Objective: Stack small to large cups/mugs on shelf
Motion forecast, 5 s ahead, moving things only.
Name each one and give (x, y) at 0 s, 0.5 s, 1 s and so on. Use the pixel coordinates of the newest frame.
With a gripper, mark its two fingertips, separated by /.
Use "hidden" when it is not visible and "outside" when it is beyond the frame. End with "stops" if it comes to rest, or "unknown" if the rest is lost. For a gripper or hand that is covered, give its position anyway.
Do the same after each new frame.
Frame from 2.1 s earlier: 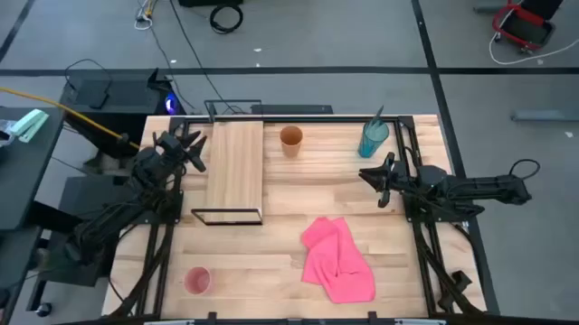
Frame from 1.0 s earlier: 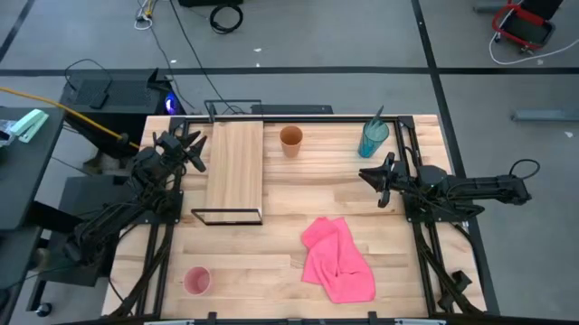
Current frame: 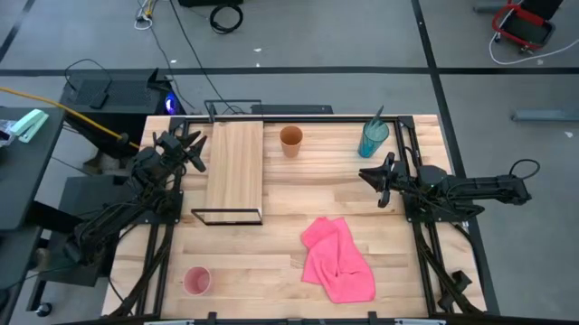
robot's left gripper: (201, 131)/(207, 136) (201, 131)/(207, 136) (202, 132)/(205, 132) (202, 131)/(204, 131) (144, 115)/(141, 121) (170, 119)/(171, 123) (145, 118)/(145, 120) (162, 145)/(161, 146) (153, 162)/(152, 163) (168, 105)/(167, 107) (160, 25)/(161, 25)

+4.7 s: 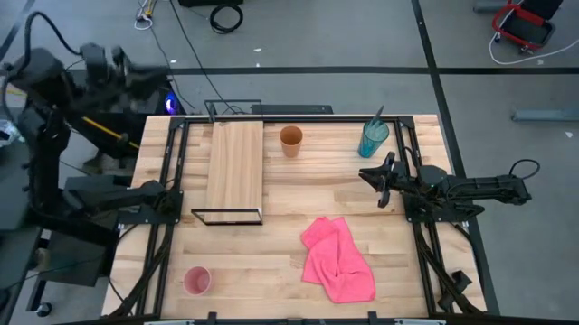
robot's left gripper: (171, 68)/(172, 70) (175, 25)/(175, 25) (211, 59)/(211, 59) (223, 132)/(223, 132) (216, 213)/(216, 214) (178, 251)/(178, 251) (171, 249)/(173, 250) (184, 273)/(186, 274) (187, 268)/(190, 270) stops

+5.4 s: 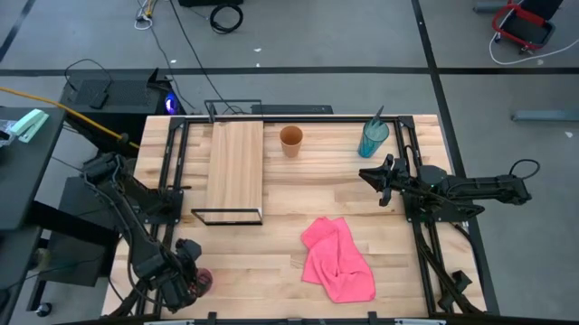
pink cup: (199, 281) (215, 280) (230, 280) (238, 190) (233, 139) (229, 96) (233, 97) (235, 121) (229, 135) (229, 147) (231, 170)
robot's left gripper: (191, 276)/(192, 276) (195, 288)/(195, 288) (216, 274)/(216, 274) (217, 177)/(217, 177) (207, 104)/(208, 104) (213, 94)/(214, 94) (222, 91)/(223, 91) (225, 122)/(225, 122) (227, 119)/(227, 119) (217, 142)/(217, 142) (221, 163)/(221, 163)

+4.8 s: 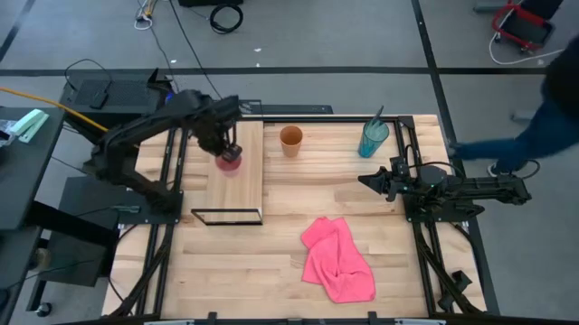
pink cup: (229, 162) (235, 181) (237, 192) (226, 192) (229, 193) stops
robot's left gripper: (220, 154)/(220, 154) (227, 172)/(227, 172) (229, 187)/(229, 187) (218, 187)/(218, 187) (220, 188)/(221, 188) (221, 189)/(221, 190) (222, 190)/(224, 192) (222, 189)/(225, 191) (220, 179)/(224, 180) (223, 158)/(225, 160) (225, 157)/(227, 158)
robot's right gripper: (358, 179)/(358, 177) (358, 182)/(358, 180) (358, 184)/(357, 182) (358, 184)/(357, 182) (358, 184)/(357, 183) (358, 184)/(357, 183) (358, 184)/(357, 183) (358, 184)/(357, 183) (364, 172)/(362, 171) (399, 144)/(396, 141) (337, 102)/(339, 99)

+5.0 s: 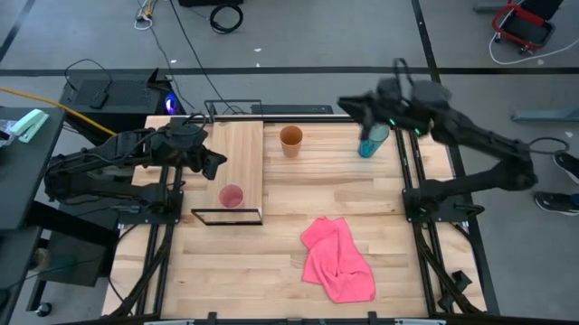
orange cup: (290, 141) (290, 141) (290, 141) (290, 141) (290, 141) (290, 141) (291, 141) (294, 143) (296, 134) (281, 140) (261, 150)
robot's left gripper: (225, 157)/(227, 158) (224, 156)/(226, 157) (224, 155)/(226, 156) (223, 154)/(225, 156) (223, 154)/(225, 156) (222, 154)/(224, 156) (222, 154)/(224, 156) (221, 152)/(223, 153) (213, 139)/(215, 140) (192, 121)/(192, 121) (196, 129)/(197, 129)
robot's right gripper: (337, 102)/(339, 99) (316, 92)/(319, 90) (303, 112)/(306, 109) (299, 129)/(303, 126) (296, 133)/(300, 130) (294, 134)/(298, 131) (296, 133)/(298, 131) (297, 134)/(297, 134) (304, 122)/(304, 122) (287, 133)/(287, 133) (260, 138)/(260, 138)

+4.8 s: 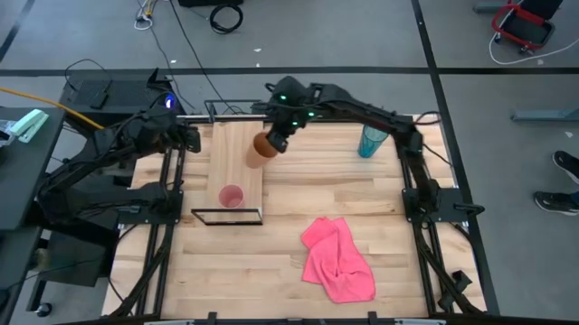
orange cup: (262, 150) (259, 150) (258, 154) (257, 159) (256, 161) (253, 161) stops
robot's left gripper: (197, 128)/(197, 128) (197, 132)/(197, 132) (204, 135)/(205, 135) (206, 136)/(207, 136) (206, 136)/(207, 136) (206, 136)/(207, 136) (206, 136)/(208, 136) (205, 136)/(209, 137) (218, 143)/(223, 145) (233, 147)/(240, 149) (236, 150)/(245, 153)
robot's right gripper: (266, 138)/(266, 138) (263, 139)/(263, 139) (261, 143)/(261, 143) (262, 147)/(262, 147) (260, 150)/(260, 150) (258, 152)/(259, 149) (253, 150)/(254, 148) (253, 147)/(254, 145) (254, 144)/(256, 141) (289, 136)/(290, 133) (297, 137)/(298, 134)

